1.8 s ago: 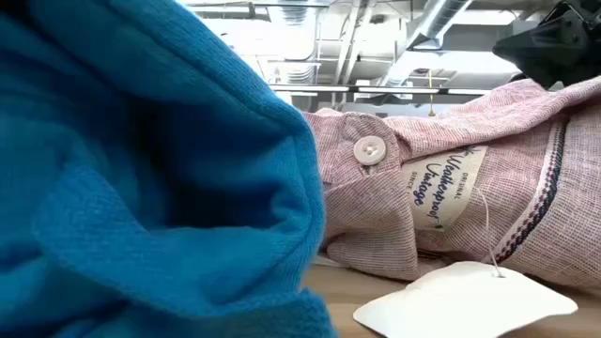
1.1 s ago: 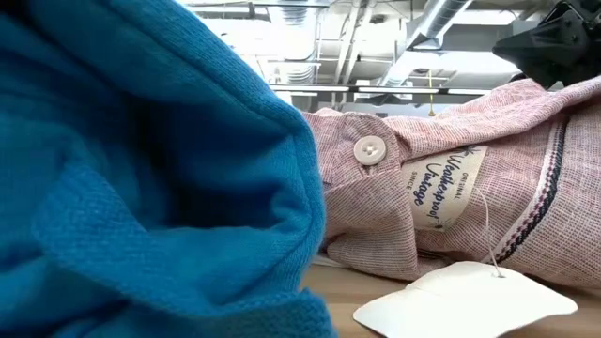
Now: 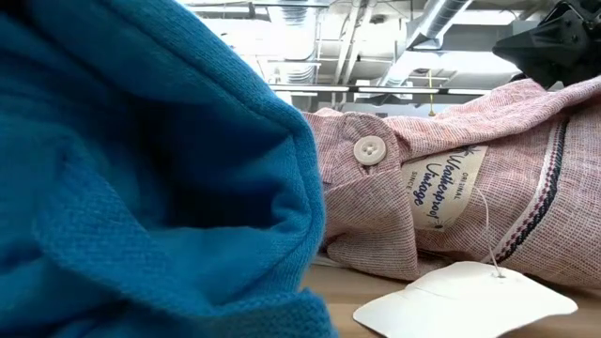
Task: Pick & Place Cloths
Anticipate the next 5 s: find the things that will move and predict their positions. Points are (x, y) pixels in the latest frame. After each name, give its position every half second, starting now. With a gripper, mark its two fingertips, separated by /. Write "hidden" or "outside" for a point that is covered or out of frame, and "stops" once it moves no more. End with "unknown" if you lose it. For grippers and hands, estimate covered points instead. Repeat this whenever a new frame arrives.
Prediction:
pink button shirt with tag: (460, 188) (460, 188) (460, 188) (460, 188) (460, 188) (460, 188) (460, 188) (460, 188) (460, 188) (455, 199) (453, 190)
robot's left gripper: (136, 16)/(136, 15) (136, 11)/(135, 11) (135, 10)/(135, 9) (135, 9)/(135, 9) (135, 9)/(135, 9) outside outside outside stops
robot's right gripper: (493, 49)/(491, 51) (493, 48)/(491, 50) (493, 48)/(491, 50) (493, 47)/(491, 49) (493, 10)/(492, 13) outside outside outside/(431, 4) (440, 89)/(433, 117) (449, 186)/(438, 202) (446, 219)/(446, 220)

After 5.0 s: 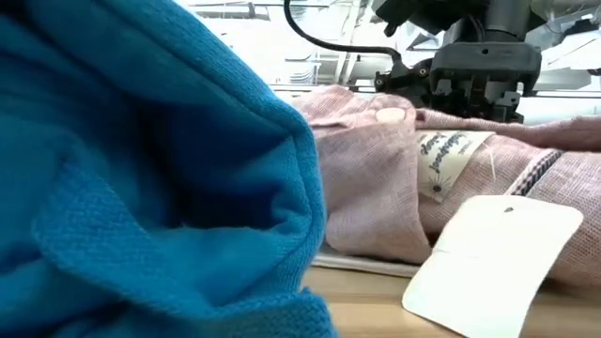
pink button shirt with tag: (453, 190) (451, 186) (449, 183) (446, 182) (446, 182) (448, 182) (449, 182) (449, 182) (447, 182) (440, 179) (432, 177)
blue drawstring garment: (146, 180) (146, 180) (146, 180) (146, 180) (146, 180) (146, 180) (146, 180) (146, 180) (149, 182) (164, 192) (179, 201)
robot's left gripper: outside outside outside outside outside outside outside outside (344, 101)/(302, 103) (317, 154)/(250, 168) (310, 220)/(276, 254)
robot's right gripper: (446, 219)/(446, 220) (393, 108)/(393, 109) (389, 143)/(390, 144) (386, 146)/(386, 147) (384, 143)/(385, 150) (389, 128)/(387, 154) (359, 2)/(357, 65) outside outside outside outside

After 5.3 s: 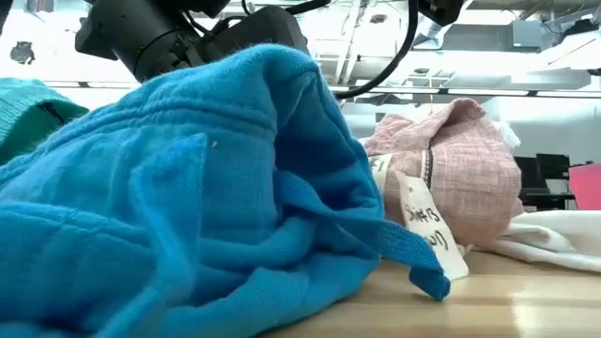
pink button shirt with tag: (427, 176) (380, 125) (333, 74) (279, 36) (211, 47) hidden hidden hidden hidden hidden hidden
white cloth: (471, 238) (471, 237) (471, 236) (471, 235) (471, 235) (471, 235) (471, 235) (476, 235) (482, 235) stops
robot's left gripper: (297, 233)/(287, 246) (319, 98)/(317, 97) (301, 13)/(303, 9) outside (189, 43)/(191, 46) (174, 116)/(174, 120) (178, 151)/(178, 154) (178, 159)/(181, 164) (181, 159)/(186, 160) (183, 147)/(190, 145) (198, 110)/(206, 99)

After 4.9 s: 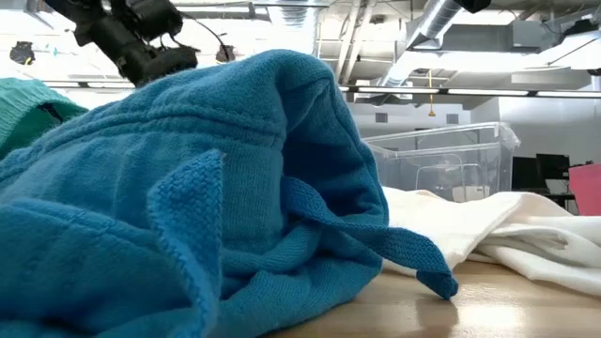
robot's left gripper: (193, 124)/(199, 114) (200, 122)/(200, 122) (196, 166)/(196, 166) (177, 178)/(177, 178) (174, 154)/(175, 154) (203, 48)/(202, 27) (244, 21)/outside (285, 91)/(265, 89) (296, 148)/(283, 161) (285, 186)/(276, 207) (278, 206)/(275, 214)

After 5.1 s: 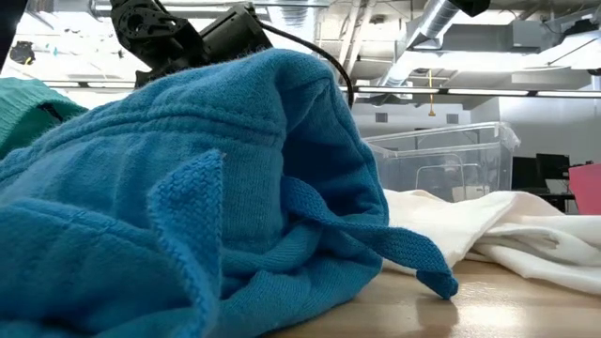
gray garment: hidden (299, 62) (224, 52) (183, 57) (200, 58) (227, 60) (246, 63) (245, 65) (210, 71) (186, 84) hidden
robot's left gripper: (278, 206)/(277, 208) (303, 83)/(304, 83) (240, 7)/(241, 7) outside outside outside (266, 5)/(267, 5) (261, 12)/(262, 12) (209, 19)/(211, 19) (194, 75)/(195, 75) (199, 134)/(199, 134)

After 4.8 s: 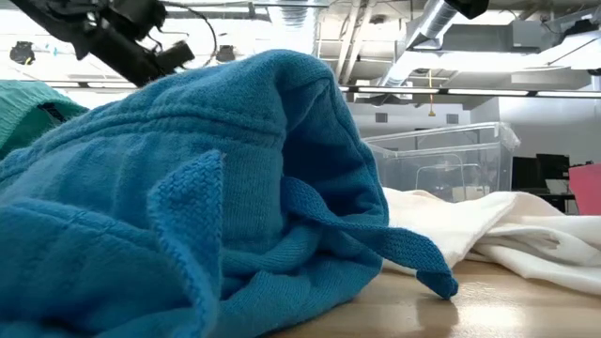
robot's left gripper: (199, 112)/(200, 113) (194, 151)/(195, 152) (196, 125)/(202, 125) (183, 111)/(190, 108) (191, 31)/(191, 29) (146, 48)/(146, 48) (146, 111)/(146, 111) (157, 104)/(157, 104) (161, 143)/(161, 143) (149, 179)/(149, 179) (161, 154)/(163, 153)

